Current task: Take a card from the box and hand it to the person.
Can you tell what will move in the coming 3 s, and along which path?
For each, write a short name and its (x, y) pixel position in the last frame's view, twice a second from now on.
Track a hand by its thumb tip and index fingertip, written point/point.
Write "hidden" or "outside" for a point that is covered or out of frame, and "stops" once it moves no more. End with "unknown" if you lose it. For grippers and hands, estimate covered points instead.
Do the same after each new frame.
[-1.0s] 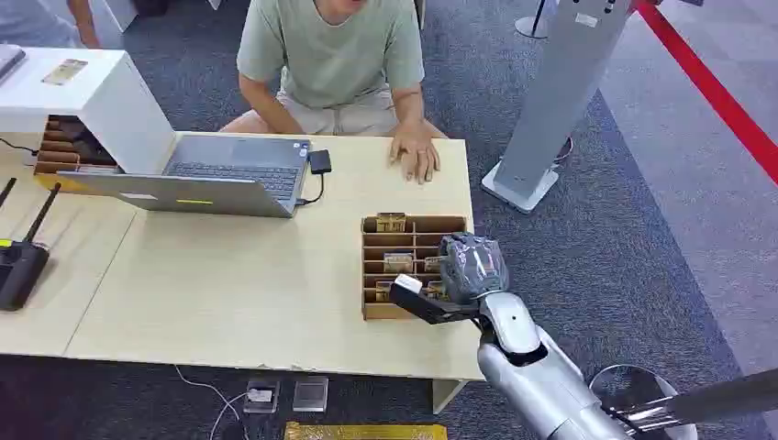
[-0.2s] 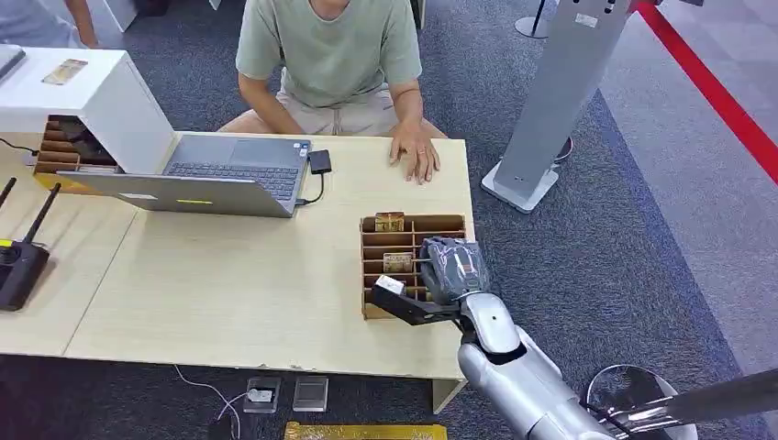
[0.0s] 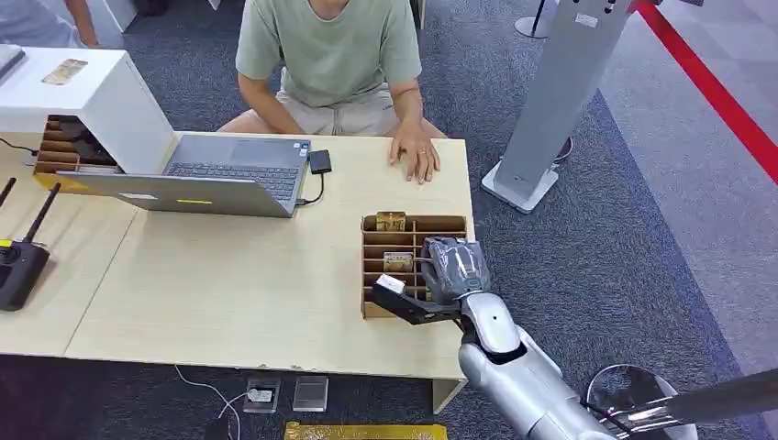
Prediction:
small gold printed card: (432, 261) (435, 246) (425, 204) (389, 145) (366, 109) (347, 115) (323, 123)
right hand (grey robot hand): (425, 265)/(427, 253) (432, 250)/(433, 238) (421, 209)/(423, 196) (387, 151)/(390, 137) (366, 116)/(369, 102) (358, 130)/(365, 90) (349, 152)/(361, 74)
hand (human hand) on the left: (391, 163)/(408, 180) (395, 161)/(410, 176) (386, 150)/(396, 164) (351, 132)/(351, 150) (331, 123)/(328, 142) (324, 117)/(328, 133) (309, 105)/(321, 117)

